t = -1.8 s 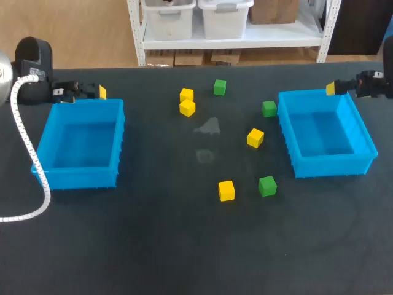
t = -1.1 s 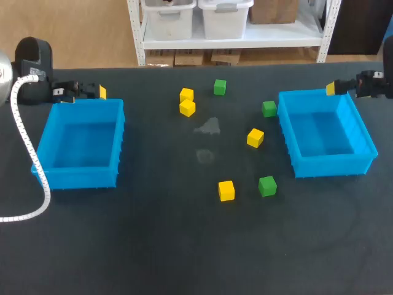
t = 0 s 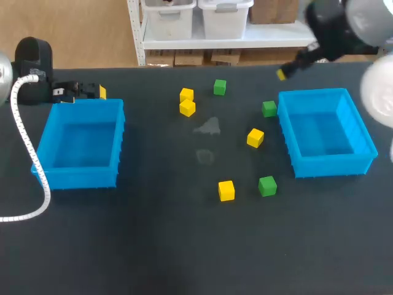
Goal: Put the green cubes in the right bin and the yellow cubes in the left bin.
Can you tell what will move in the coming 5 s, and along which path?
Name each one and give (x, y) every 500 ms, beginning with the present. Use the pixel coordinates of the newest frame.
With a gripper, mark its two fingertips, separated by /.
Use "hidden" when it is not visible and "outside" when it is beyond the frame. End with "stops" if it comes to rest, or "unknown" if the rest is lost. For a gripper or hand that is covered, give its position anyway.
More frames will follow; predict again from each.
green cube: (220, 87) (220, 87) (220, 87) (220, 87) (220, 87) (220, 87) hidden hidden hidden hidden (252, 71)
right gripper: (279, 76)/(285, 71) (246, 80)/(257, 67) (224, 75)/(240, 61) (213, 75)/(234, 62) (210, 84)/(233, 73) (209, 93)/(233, 82) (210, 94)/(234, 83) (212, 96)/(234, 84) (214, 94)/(231, 85) (216, 91)/(231, 85) (234, 80)/(249, 74)

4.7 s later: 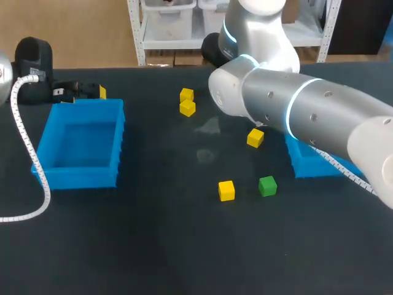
green cube: hidden (252, 71) (289, 74) (303, 99) (306, 119) (304, 122) (301, 122) (301, 122) (301, 122) (301, 122) hidden
right gripper: (217, 91)/(232, 85) (246, 73)/(260, 68) (281, 76)/(297, 69) (294, 102)/(310, 95) (297, 112)/(318, 106) (278, 109)/(306, 98) (254, 104)/(289, 86) (245, 115)/(279, 95) (244, 127)/(278, 107) (253, 144)/(288, 123) (253, 164)/(290, 145)

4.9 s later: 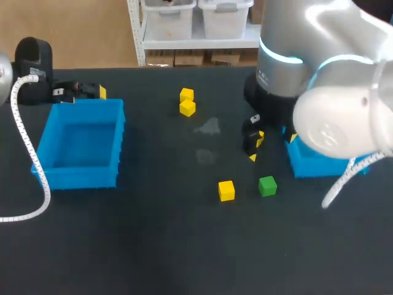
green cube: (267, 186) (267, 186) (267, 186) (267, 186) (268, 175) (270, 147) (307, 111) (320, 125) (319, 132) (317, 139) (317, 140)
right gripper: (254, 161)/(291, 141) (250, 177)/(287, 159) (251, 187)/(289, 170) (255, 194)/(287, 180) (259, 186)/(284, 175) (262, 155)/(279, 148) (298, 117)/(317, 112) (306, 121)/(330, 117) (277, 116)/(308, 109) (248, 112)/(287, 100) (236, 111)/(277, 99)

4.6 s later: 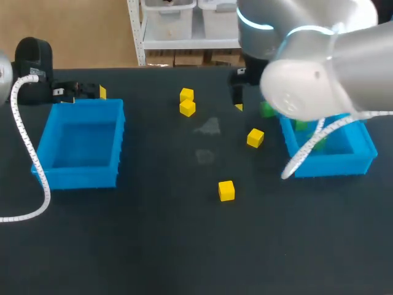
right gripper: (242, 111)/(282, 98) (234, 111)/(275, 99) (226, 111)/(268, 99) (222, 111)/(265, 99) (224, 109)/(266, 98) (232, 107)/(273, 95) (245, 107)/(283, 95) (248, 111)/(285, 98) stops

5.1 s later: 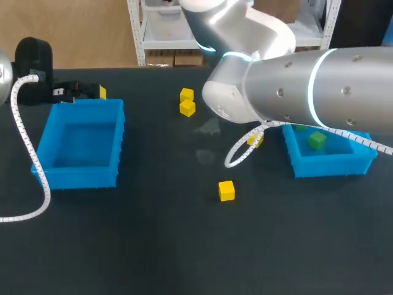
right gripper: (247, 111)/(282, 100) (246, 110)/(280, 99) (244, 109)/(278, 98) (245, 110)/(278, 99) (250, 112)/(279, 102) (252, 113)/(280, 104) (255, 114)/(280, 105) (257, 115)/(280, 106) (259, 115)/(280, 107) stops

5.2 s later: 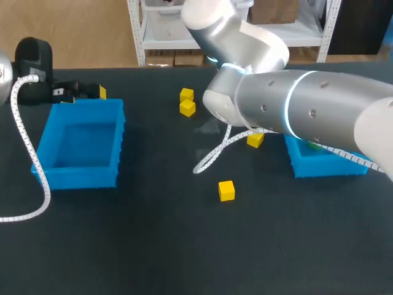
green cube: hidden hidden hidden hidden hidden hidden (328, 91) (328, 100) (327, 117) (327, 125) (327, 125)
right gripper: (261, 112)/(277, 107) (258, 109)/(274, 103) (254, 105)/(270, 100) (249, 87)/(265, 81) (260, 74)/(277, 69) (291, 80)/(308, 74) (320, 97)/(337, 91) (320, 107)/(337, 100) (317, 113)/(340, 104) (311, 116)/(351, 104) (311, 116)/(351, 104)

